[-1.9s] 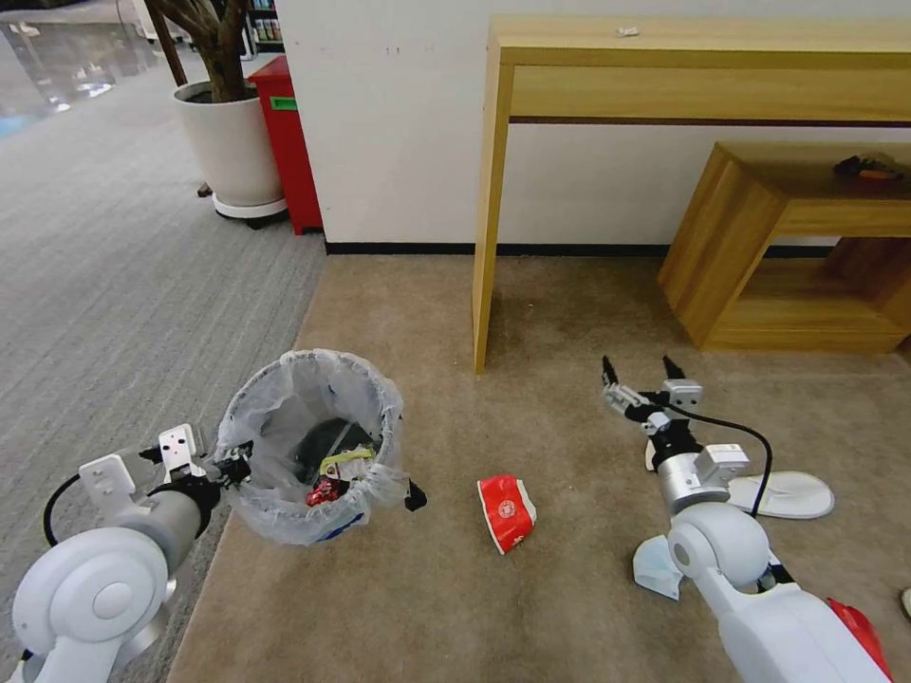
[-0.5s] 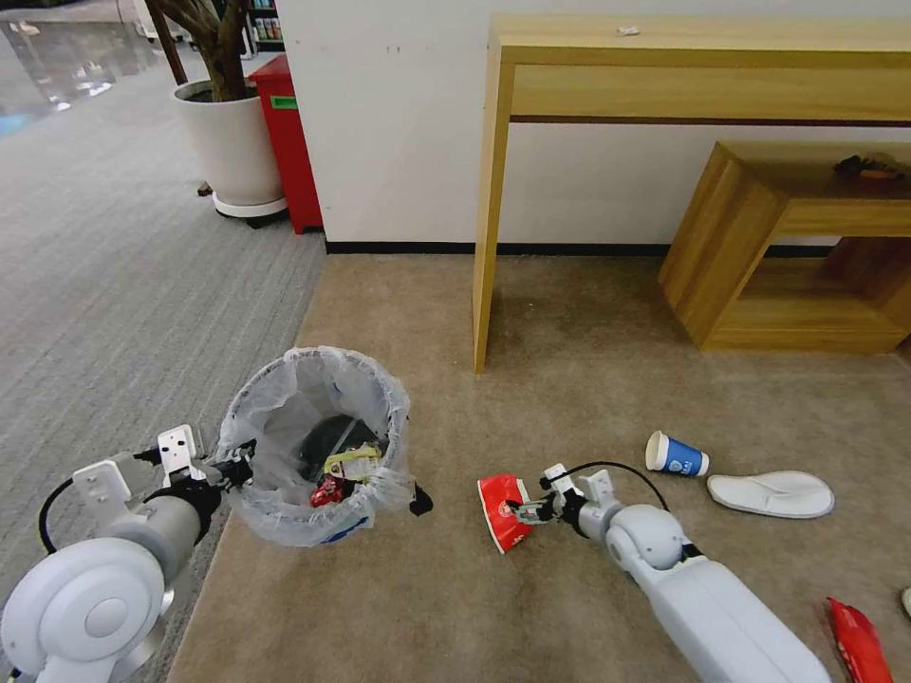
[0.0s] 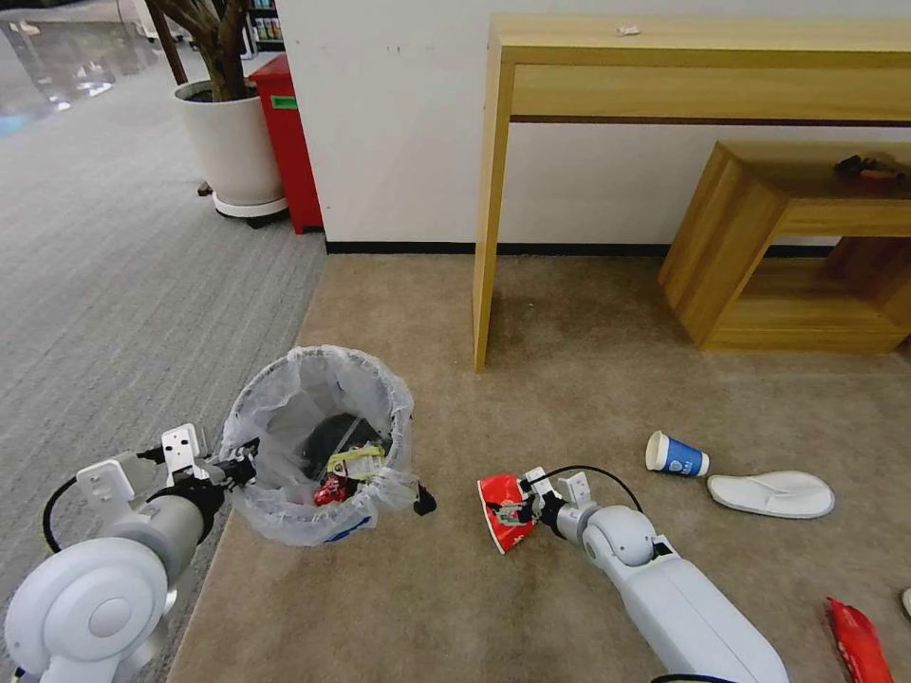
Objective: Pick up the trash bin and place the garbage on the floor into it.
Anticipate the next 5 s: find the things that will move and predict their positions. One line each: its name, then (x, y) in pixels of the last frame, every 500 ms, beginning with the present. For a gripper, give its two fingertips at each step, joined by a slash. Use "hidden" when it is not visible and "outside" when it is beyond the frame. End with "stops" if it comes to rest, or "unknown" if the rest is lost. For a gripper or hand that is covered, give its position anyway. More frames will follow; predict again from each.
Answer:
trash bin with plastic liner: (322, 447) (326, 445) (328, 446) (332, 446) (344, 452) (360, 462) (390, 468) (399, 474) (389, 469) (382, 461) (376, 461)
crushed red paper cup: (507, 512) (507, 512) (507, 512) (509, 505) (495, 430) (468, 312) (382, 332) (370, 349) (376, 363) (383, 446) (394, 486)
robot's left gripper: (257, 443)/(257, 443) (261, 442)/(261, 442) (263, 443)/(263, 442) (267, 441)/(267, 441) (271, 441)/(271, 441) (292, 454)/(292, 454) (331, 457)/(332, 457) (338, 453)/(338, 453) (326, 453)/(326, 452) (321, 448)/(321, 448) (317, 450)/(317, 449)
robot's right gripper: (525, 487)/(490, 506) (532, 499)/(503, 513) (519, 494)/(510, 497) (523, 499)/(523, 499) (519, 416)/(519, 416) (503, 298)/(503, 298) (402, 322)/(402, 322) (396, 344)/(396, 344) (408, 336)/(402, 344) (428, 329)/(403, 364) (440, 325)/(407, 374)

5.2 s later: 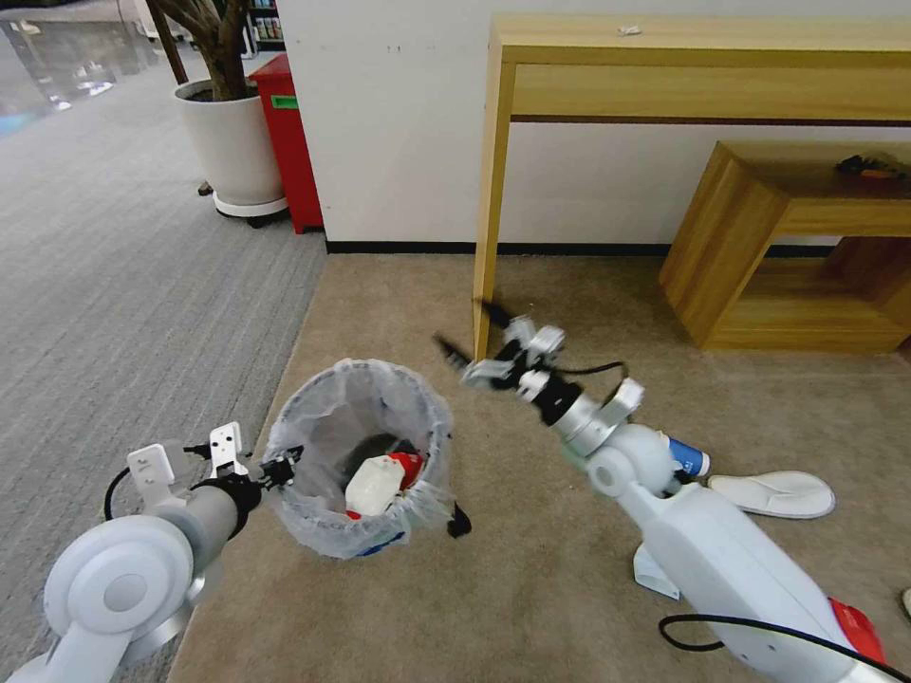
trash bin with plastic liner: (363, 458) (360, 474) (357, 482) (354, 490) (351, 495) (351, 494) (350, 492) (344, 490) stops
crushed red paper cup: (382, 482) (374, 488) (368, 496) (361, 503) (357, 508) (355, 507) (353, 507) (350, 502) stops
light blue face mask: (660, 566) (660, 566) (656, 563) (652, 560) (630, 550) (581, 529) (532, 508) stops
long red snack wrapper: (864, 655) hidden hidden hidden (818, 619) (758, 575) (697, 532) (697, 532) hidden (697, 532) (697, 532)
robot's left gripper: (300, 451)/(300, 451) (300, 471)/(300, 471) (289, 487)/(289, 487) (288, 488)/(289, 487) (290, 490)/(290, 490) (289, 489)/(289, 489) (287, 488)/(287, 488) stops
robot's right gripper: (483, 300)/(440, 336) (646, 272)/(583, 292) (715, 295)/(645, 310) (741, 314)/(669, 327) (743, 317)/(671, 330) (734, 320)/(663, 334) (711, 336)/(644, 352) (638, 375)/(584, 398) (575, 444)/(533, 466) (550, 483)/(511, 500) (532, 495)/(493, 512)

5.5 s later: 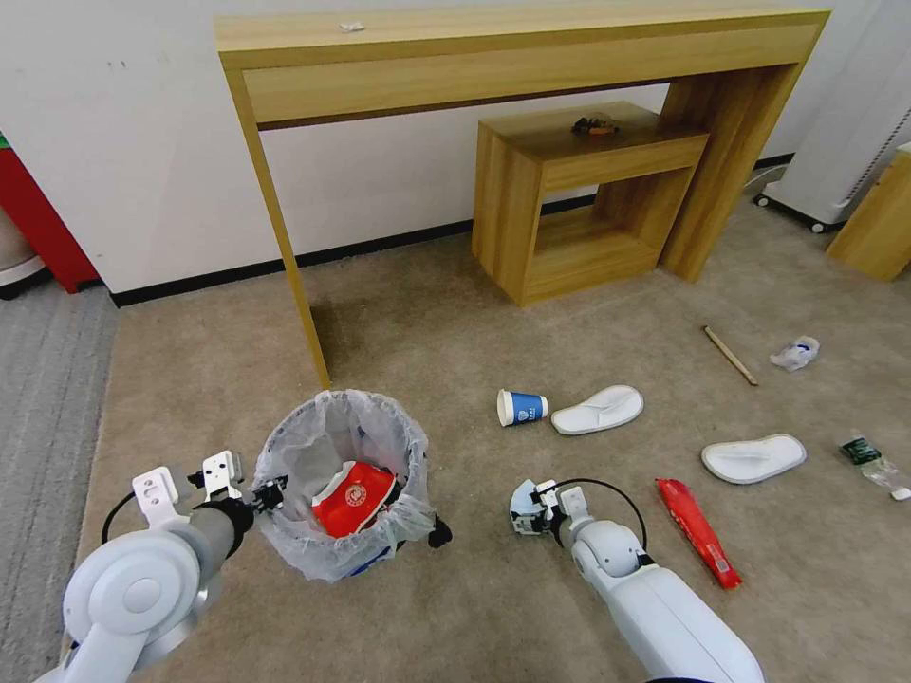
trash bin with plastic liner: (346, 485) (346, 485) (346, 485) (348, 485) (353, 491) (381, 492) (391, 489) (391, 489) (391, 486) (397, 486) (403, 486)
crushed red paper cup: (353, 498) (353, 498) (353, 498) (355, 498) (359, 504) (387, 505) (397, 502) (397, 502) (398, 500) (404, 498) (411, 497)
light blue face mask: (532, 508) (531, 505) (530, 501) (537, 476) (562, 379) (504, 346) (440, 383) (427, 406) (433, 385) (428, 388) (420, 401)
robot's left gripper: (285, 481)/(286, 481) (285, 481)/(286, 481) (286, 480)/(286, 480) (287, 479)/(287, 479) (291, 483)/(292, 482) (322, 487)/(323, 487) (336, 475)/(336, 475) (338, 471)/(338, 471) (334, 473)/(335, 473) (340, 475)/(340, 475) (347, 472)/(347, 472)
robot's right gripper: (552, 497)/(512, 513) (558, 500)/(519, 516) (545, 501)/(524, 510) (540, 492)/(540, 492) (568, 382)/(568, 382) (507, 337)/(506, 337) (426, 396)/(425, 396) (421, 416)/(421, 416) (427, 391)/(427, 391) (430, 396)/(426, 402) (425, 393)/(405, 430)

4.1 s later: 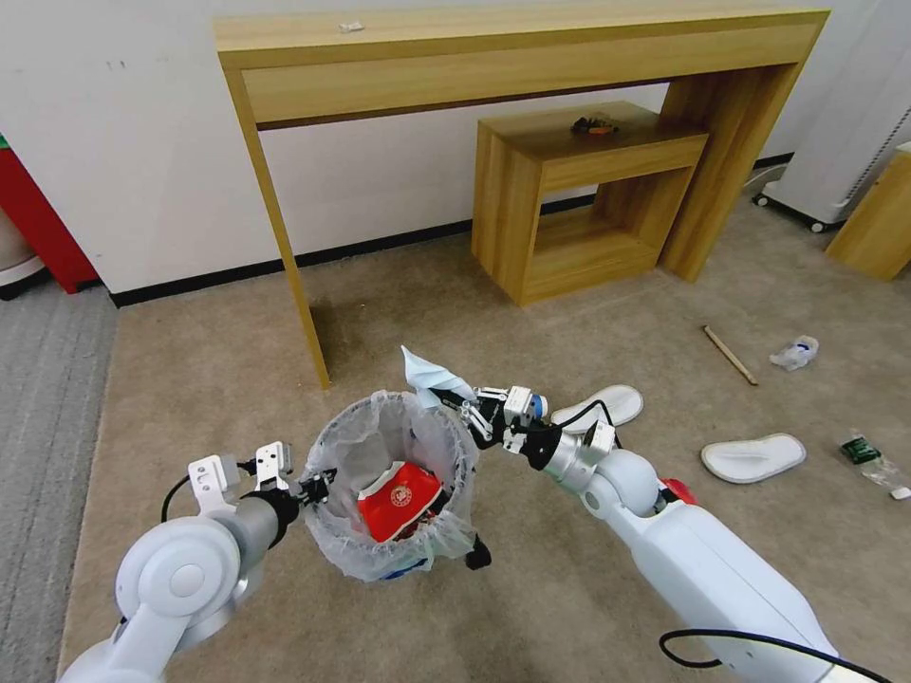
trash bin with plastic liner: (391, 485) (398, 486) (404, 487) (402, 483) (397, 482) (396, 482) (394, 468) (391, 464) (370, 467) (349, 472) (350, 472)
crushed red paper cup: (399, 499) (406, 498) (413, 497) (411, 495) (402, 494) (404, 494) (403, 482) (401, 478) (380, 482) (354, 487) (357, 487)
light blue face mask: (434, 379) (426, 391) (419, 403) (420, 408) (423, 415) (423, 420) (413, 481) (400, 491) (379, 494) (356, 498) (359, 498)
robot's left gripper: (334, 473)/(335, 473) (341, 475)/(341, 475) (348, 472)/(349, 472) (348, 468)/(348, 468) (342, 463)/(342, 463) (342, 465)/(342, 465) (336, 457)/(336, 457) (334, 452)/(334, 452) (314, 458)/(315, 458) (288, 465)/(288, 464) (290, 465)/(290, 465)
robot's right gripper: (429, 385)/(429, 385) (430, 394)/(423, 406) (426, 393)/(402, 436) (434, 392)/(405, 449) (442, 411)/(415, 470) (439, 414)/(416, 477) (452, 416)/(434, 486) (471, 410)/(453, 484) (623, 288)/(565, 306) (742, 285)/(672, 290) (735, 298)/(665, 307)

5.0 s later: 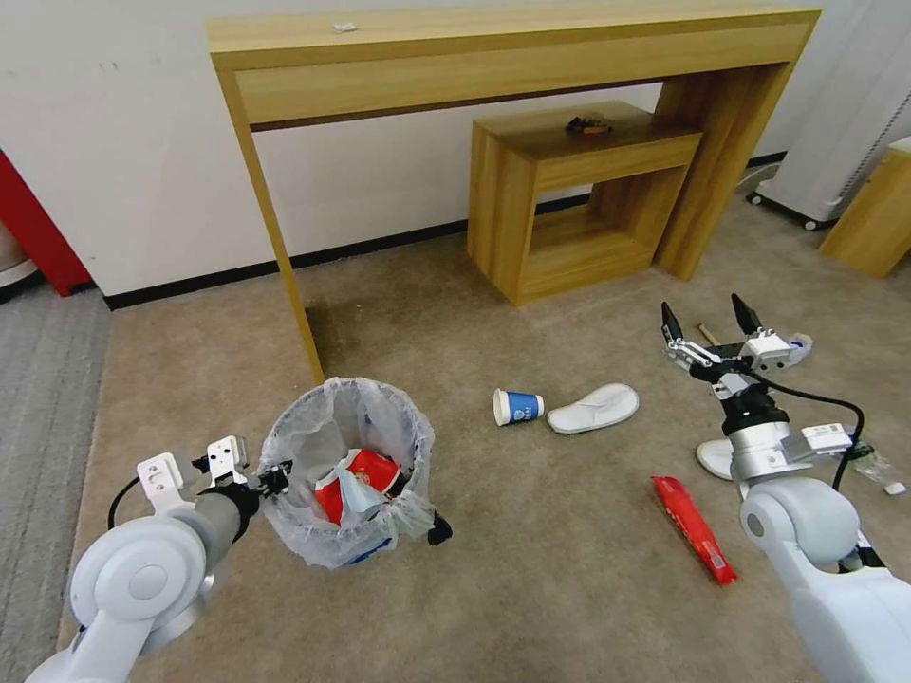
trash bin with plastic liner: (350, 472) (352, 471) (347, 464) (340, 455) (342, 455) (330, 449) (317, 447) stops
crushed red paper cup: (357, 487) (359, 485) (354, 478) (349, 471) (350, 470) (339, 464) (328, 462) (325, 462) (327, 462) stops
light blue face mask: (359, 498) (361, 496) (359, 490) (352, 481) (353, 480) (341, 475) (330, 472) (326, 472) (329, 472) stops
long red snack wrapper: (693, 529) (643, 502) (616, 488) (618, 492) (633, 549) stops
robot's left gripper: (290, 465)/(290, 465) (291, 464)/(292, 464) (289, 459)/(289, 459) (281, 451)/(281, 451) (282, 451)/(282, 451) (271, 446)/(271, 445) (253, 443)/(253, 443) (251, 446)/(251, 446) (253, 447)/(254, 447) (259, 443)/(259, 443) (260, 443)/(260, 443)
robot's right gripper: (735, 298)/(665, 307) (732, 301)/(663, 311) (728, 303)/(659, 312) (724, 307)/(656, 317) (722, 307)/(655, 317) (698, 344)/(635, 356) (666, 463)/(614, 480) (655, 519)/(606, 536) (650, 538)/(603, 555) (661, 544)/(615, 561) (654, 550)/(619, 564)

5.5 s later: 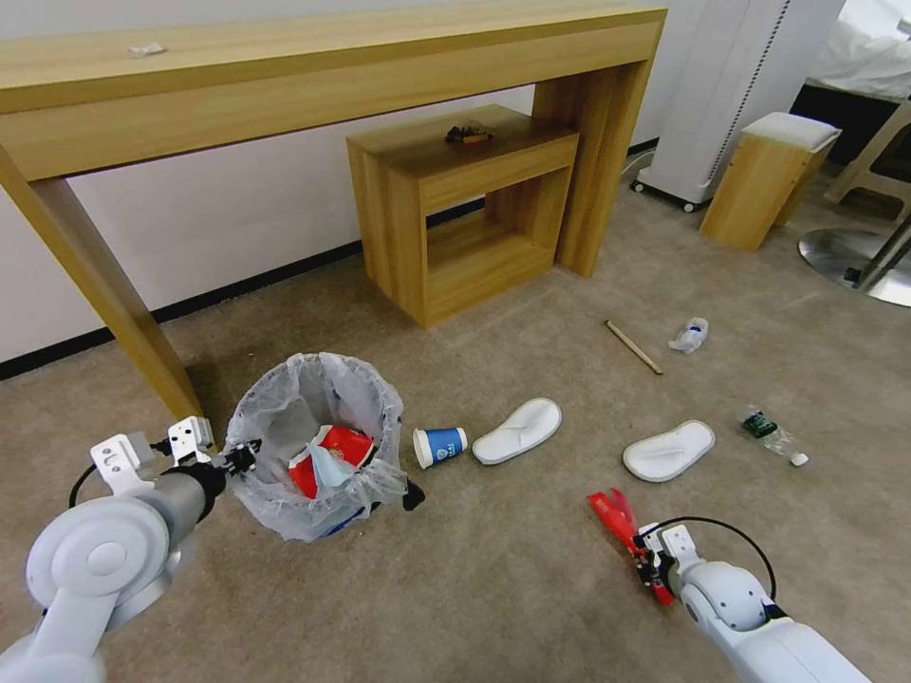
trash bin with plastic liner: (317, 445) (323, 451) (347, 472) (358, 476) (371, 474) (386, 471) (389, 470) (357, 462) (317, 452) (297, 449) (299, 454)
crushed red paper cup: (332, 460) (336, 466) (358, 485) (369, 490) (382, 487) (397, 484) (401, 484) (371, 476) (334, 467) (315, 464) (319, 467)
light blue face mask: (333, 470) (338, 475) (359, 495) (369, 499) (382, 497) (397, 493) (394, 495) (362, 489) (322, 479) (303, 478) (306, 481)
long red snack wrapper: (633, 546) (627, 495) (566, 375) (470, 346) (422, 361) (387, 379) (374, 451) (344, 465) (304, 460) (281, 468) (283, 472)
robot's left gripper: (259, 444)/(259, 444) (263, 446)/(263, 446) (287, 465)/(287, 465) (301, 470)/(301, 470) (317, 468)/(317, 468) (331, 463)/(331, 462) (331, 463)/(331, 463) (312, 458)/(312, 458) (258, 450)/(258, 450) (236, 449)/(237, 449) (239, 454)/(240, 454)
robot's right gripper: (645, 553)/(635, 556) (641, 525)/(641, 525) (571, 378)/(571, 378) (459, 371)/(459, 371) (397, 395)/(396, 395) (384, 409)/(384, 409) (395, 385)/(383, 412) (442, 353)/(417, 408) (562, 315)/(514, 340) (604, 325)/(553, 346) (599, 333)/(550, 354)

